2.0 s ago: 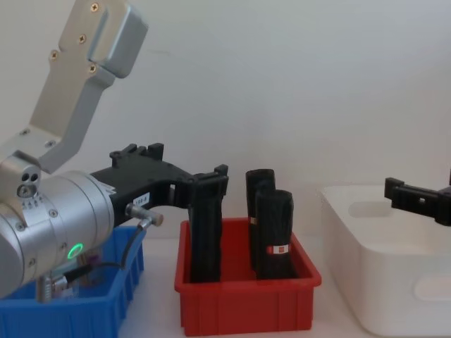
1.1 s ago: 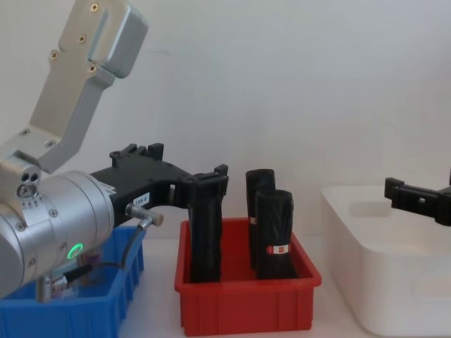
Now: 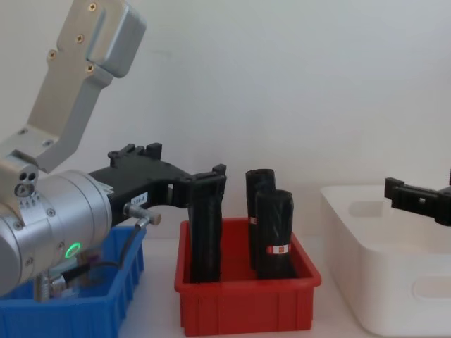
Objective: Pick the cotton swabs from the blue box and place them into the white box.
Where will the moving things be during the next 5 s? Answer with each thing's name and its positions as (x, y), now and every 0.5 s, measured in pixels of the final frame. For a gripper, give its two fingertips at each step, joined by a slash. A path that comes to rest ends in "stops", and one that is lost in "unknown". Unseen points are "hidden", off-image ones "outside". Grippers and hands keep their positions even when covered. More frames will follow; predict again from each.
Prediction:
cotton swab jar with light blue lid: (58, 287) (58, 287) (58, 287) (58, 287) (58, 287) (58, 287) (58, 286) (60, 274) (81, 240) (119, 193) (166, 165)
left gripper: (219, 176)/(154, 152) (186, 185)/(123, 166) (138, 208)/(78, 193) (101, 235)/(45, 220) (84, 254)/(31, 239) (79, 265)/(29, 252) (76, 267)/(33, 259) (78, 254)/(42, 248) (100, 217)/(64, 210) (139, 170)/(104, 162) (184, 139)/(153, 134)

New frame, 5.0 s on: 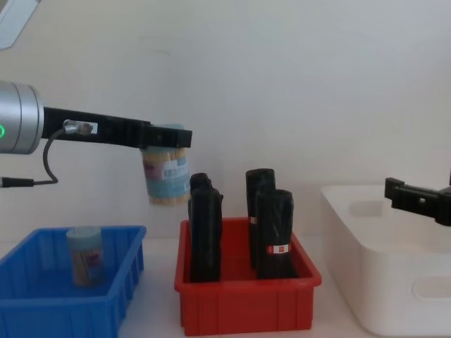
cotton swab jar with light blue lid: (166, 165) (197, 147) (204, 143) (210, 139) stops
left gripper: (184, 139)/(153, 134) (216, 117)/(185, 115) (222, 112)/(192, 111) (228, 107)/(198, 106) stops
right gripper: (393, 188)/(450, 176) (393, 188)/(450, 176) (370, 181)/(428, 165) (347, 175)/(406, 154) (308, 152)/(360, 125) (279, 149)/(325, 117) (254, 159)/(297, 127) (234, 165)/(275, 134) (219, 174)/(258, 142) (208, 176)/(246, 146) (202, 170)/(241, 144)

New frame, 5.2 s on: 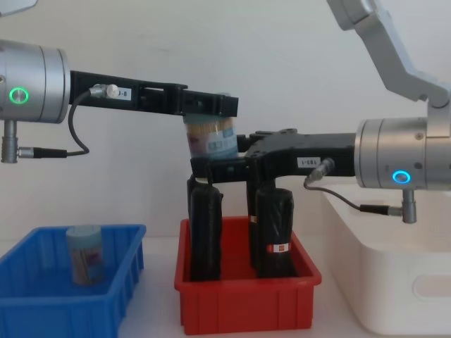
cotton swab jar with light blue lid: (212, 138) (211, 137) (215, 134) (234, 129) (254, 125) (282, 120) (344, 120) (400, 130) (411, 164) (429, 264) (433, 288)
left gripper: (230, 106)/(200, 106) (228, 106)/(199, 105) (233, 107)/(195, 105) (234, 107)/(188, 104) (235, 107)/(182, 103) (235, 106)/(178, 103) stops
right gripper: (200, 168)/(239, 144) (202, 161)/(231, 144) (203, 158)/(233, 142) (222, 154)/(252, 138) (241, 149)/(272, 135) (269, 143)/(301, 131) (328, 141)/(361, 132) (382, 149)/(416, 141) (394, 182)/(428, 175) (388, 199)/(433, 190) (387, 195)/(436, 184)

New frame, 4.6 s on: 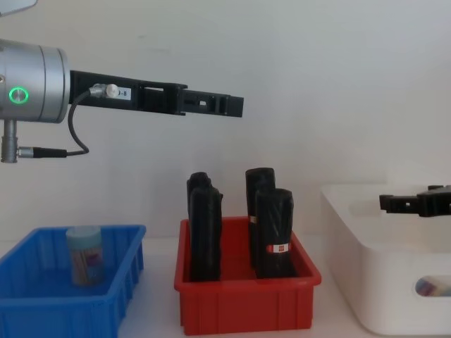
left gripper: (235, 106)/(178, 103) (235, 106)/(178, 103) (235, 115)/(178, 109) (233, 138)/(178, 126) (229, 158)/(173, 140) (224, 169)/(163, 147) (222, 175)/(158, 151) stops
right gripper: (385, 202)/(434, 192) (387, 193)/(436, 182) (387, 190)/(438, 178) (385, 193)/(439, 181) (387, 193)/(444, 181) (391, 190)/(449, 177) (392, 188)/(450, 176) (392, 188)/(450, 176) (390, 190)/(450, 178) (375, 202)/(436, 187) (338, 219)/(392, 202)

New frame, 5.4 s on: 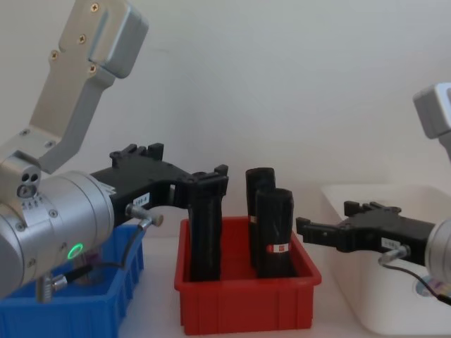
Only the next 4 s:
black trash bag roll with red label: (275, 249) (275, 249) (275, 249) (273, 248) (277, 213) (297, 166) (337, 144) (385, 141) (415, 243)
right gripper: (303, 226)/(351, 208) (272, 227)/(319, 208) (256, 227)/(297, 211) (259, 226)/(284, 214) (265, 191)/(291, 180) (287, 145)/(314, 134) (328, 123)/(357, 112) (376, 116)/(408, 108) (378, 128)/(424, 118)

